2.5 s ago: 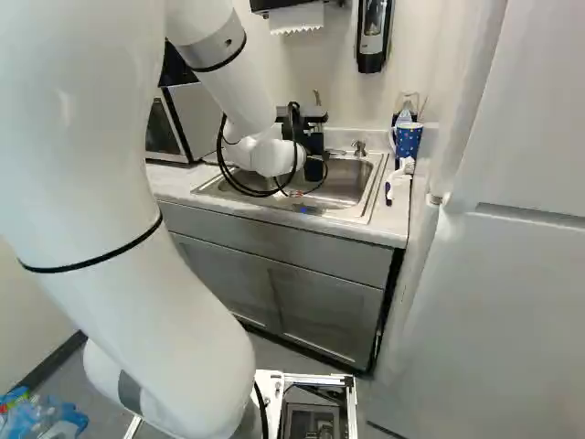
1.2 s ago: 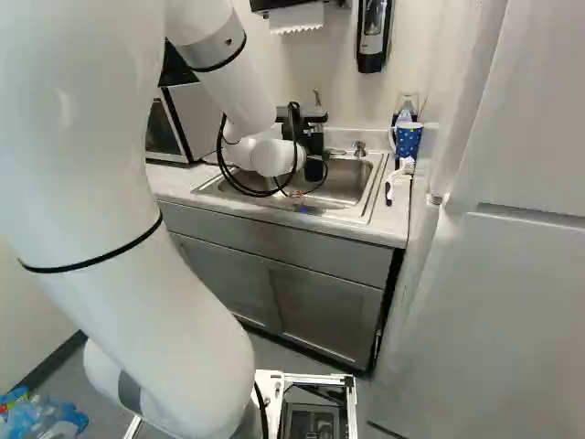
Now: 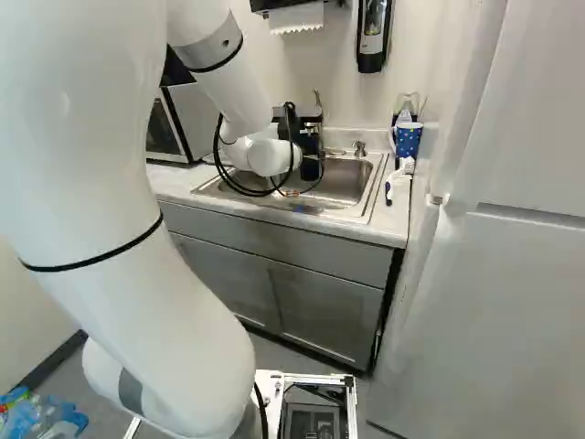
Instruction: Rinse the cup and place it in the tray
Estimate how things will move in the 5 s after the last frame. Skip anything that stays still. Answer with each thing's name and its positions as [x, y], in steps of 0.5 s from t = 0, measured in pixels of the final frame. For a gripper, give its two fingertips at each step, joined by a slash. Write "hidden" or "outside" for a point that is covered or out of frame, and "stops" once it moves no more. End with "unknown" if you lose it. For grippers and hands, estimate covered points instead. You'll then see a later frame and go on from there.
dark blue cup: [309, 157] [296, 157] [282, 157] [274, 150] [265, 143] [263, 141] [262, 139] [261, 138] [263, 136] stops
robot gripper: [298, 152]/[321, 154] [285, 152]/[308, 154] [271, 152]/[294, 154] [263, 145]/[286, 147] [254, 139]/[277, 140] [252, 135]/[274, 140] [252, 132]/[273, 140] [252, 129]/[272, 141] [255, 127]/[270, 143] [258, 126]/[268, 145] [261, 125]/[266, 146]

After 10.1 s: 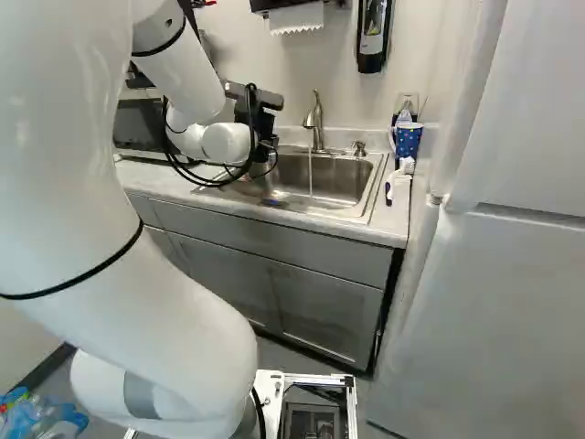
dark blue cup: [261, 138] [261, 137] [256, 135] [248, 130] [241, 128] [236, 130] [237, 137] stops
robot gripper: [250, 131]/[273, 138] [250, 133]/[273, 136] [245, 131]/[269, 133] [237, 127]/[261, 129] [230, 125]/[254, 126] [226, 126]/[249, 127] [227, 133]/[249, 134] [227, 134]/[250, 135] [227, 134]/[250, 136] [218, 134]/[259, 136] [216, 131]/[259, 133]

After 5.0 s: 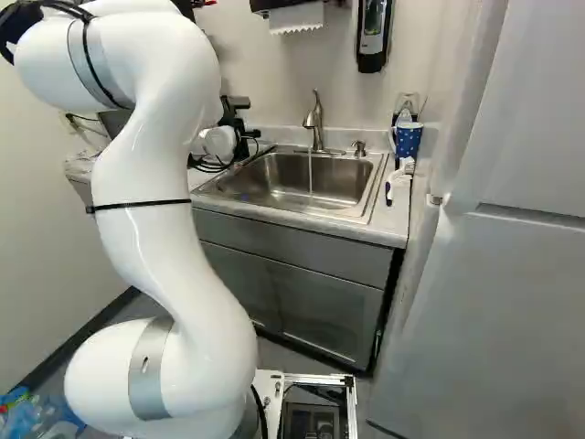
robot gripper: [216, 131]/[259, 133] [214, 122]/[258, 123] [212, 113]/[256, 115] [214, 106]/[257, 108] [223, 99]/[267, 101] [234, 91]/[278, 93] [245, 84]/[288, 86] [257, 82]/[300, 83] [271, 81]/[314, 83] [276, 82]/[318, 84] [278, 83]/[319, 85]

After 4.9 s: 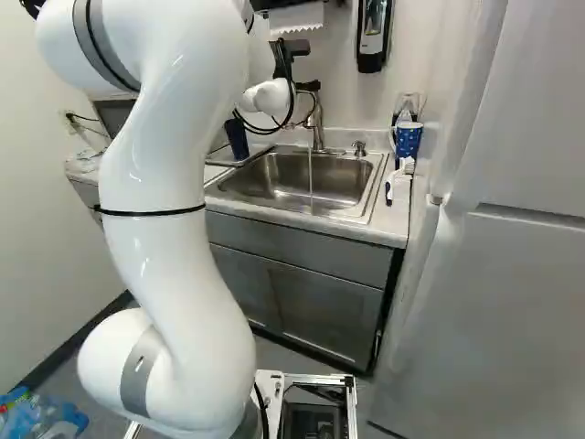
robot gripper: [278, 83]/[319, 85] [278, 84]/[319, 86] [275, 85]/[317, 87] [275, 86]/[317, 87] [275, 86]/[317, 88] [274, 87]/[317, 89] [273, 82]/[317, 83] [276, 90]/[321, 91] [279, 112]/[325, 113] [279, 133]/[325, 134] [279, 147]/[324, 149]

